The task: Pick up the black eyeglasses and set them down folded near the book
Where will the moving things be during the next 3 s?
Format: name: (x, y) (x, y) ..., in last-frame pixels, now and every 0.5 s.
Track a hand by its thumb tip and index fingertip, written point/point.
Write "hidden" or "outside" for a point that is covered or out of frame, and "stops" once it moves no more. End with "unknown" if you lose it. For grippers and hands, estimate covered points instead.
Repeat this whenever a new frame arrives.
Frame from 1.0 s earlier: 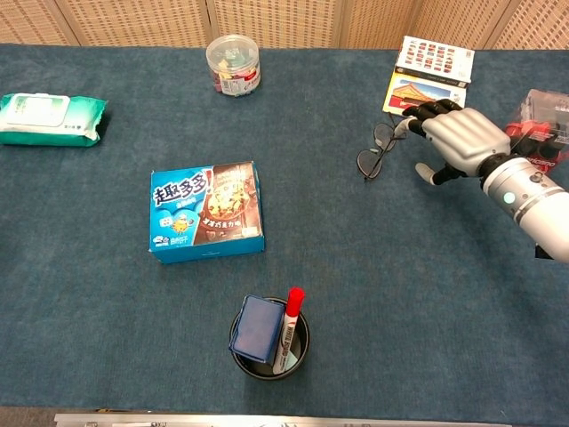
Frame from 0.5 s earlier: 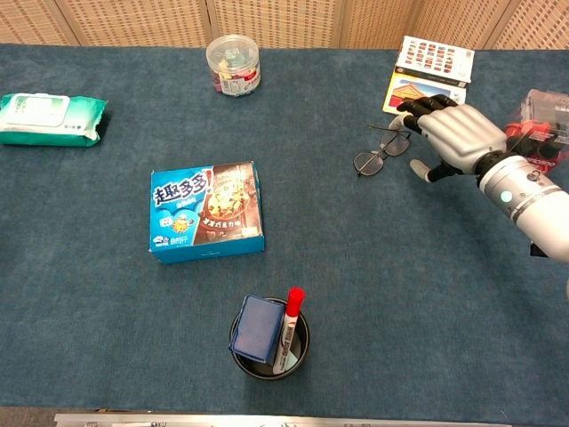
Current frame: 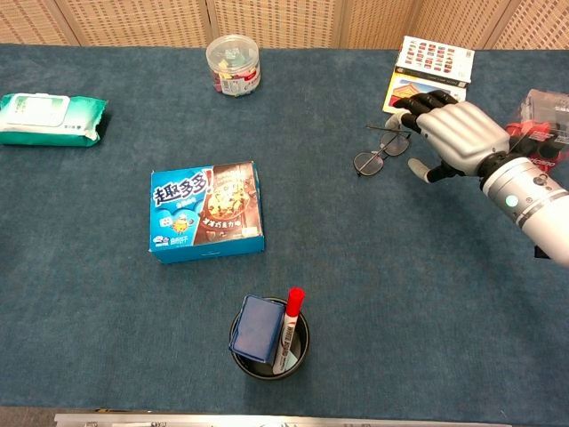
robot hand: (411, 162)/(389, 127) (412, 170)/(388, 138) (413, 179)/(389, 148) (416, 183)/(393, 151) (421, 166)/(395, 131) outside outside

